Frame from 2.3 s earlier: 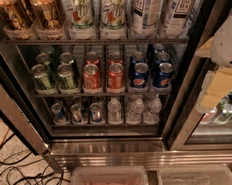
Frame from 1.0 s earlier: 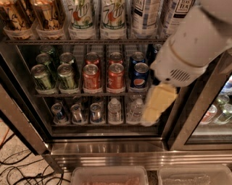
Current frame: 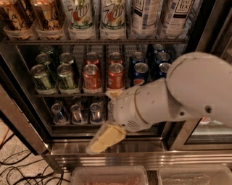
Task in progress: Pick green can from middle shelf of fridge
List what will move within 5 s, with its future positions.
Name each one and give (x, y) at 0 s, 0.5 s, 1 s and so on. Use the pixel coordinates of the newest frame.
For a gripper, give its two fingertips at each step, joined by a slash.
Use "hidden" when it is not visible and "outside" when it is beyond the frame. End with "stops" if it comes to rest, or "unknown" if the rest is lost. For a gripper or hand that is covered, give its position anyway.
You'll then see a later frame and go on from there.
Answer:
robot gripper: (105, 93)/(89, 152) (98, 90)/(80, 151) (97, 93)/(74, 152) (99, 99)/(69, 149) (94, 96)/(57, 139) (89, 92)/(49, 132) (82, 93)/(41, 138) (71, 95)/(30, 145) (61, 96)/(20, 148) (56, 97)/(13, 149) (64, 99)/(18, 142)

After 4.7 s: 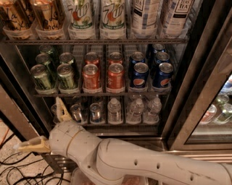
robot gripper: (58, 98)/(14, 147) (67, 99)/(21, 140) (75, 98)/(31, 137) (75, 96)/(31, 134) (74, 92)/(31, 127) (74, 88)/(32, 120) (73, 86)/(31, 119) (66, 89)/(37, 112) (60, 93)/(43, 106) (57, 93)/(44, 103) (64, 86)/(35, 110)

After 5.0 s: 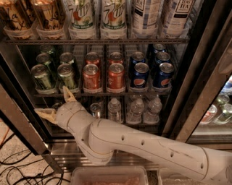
green soda can: (67, 77) (67, 77) (67, 76) (68, 76) (69, 75) (70, 73) stops
green soda can: (69, 65) (69, 65) (69, 65) (70, 65) (71, 63) (72, 61) stops
robot gripper: (64, 86)/(35, 110) (60, 86)/(35, 107) (58, 84)/(36, 102) (57, 80)/(36, 98) (58, 77)/(38, 92) (58, 75)/(38, 90) (57, 74)/(36, 90) (55, 73)/(34, 89) (54, 72)/(33, 88) (53, 73)/(34, 87) (52, 73)/(35, 86)

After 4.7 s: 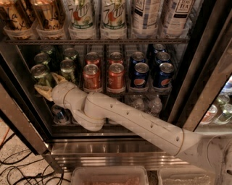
green soda can: (42, 77) (42, 77) (42, 78) (41, 77) (40, 75) (40, 74) (40, 74) (41, 76) (45, 84) (50, 92) (57, 99)
robot gripper: (53, 73)/(35, 86) (52, 73)/(35, 86) (52, 73)/(34, 86) (51, 72)/(33, 85) (49, 70)/(30, 83) (49, 68)/(30, 82) (49, 67)/(29, 81) (51, 69)/(31, 84) (55, 77)/(34, 94) (61, 86)/(39, 104) (68, 93)/(46, 112)

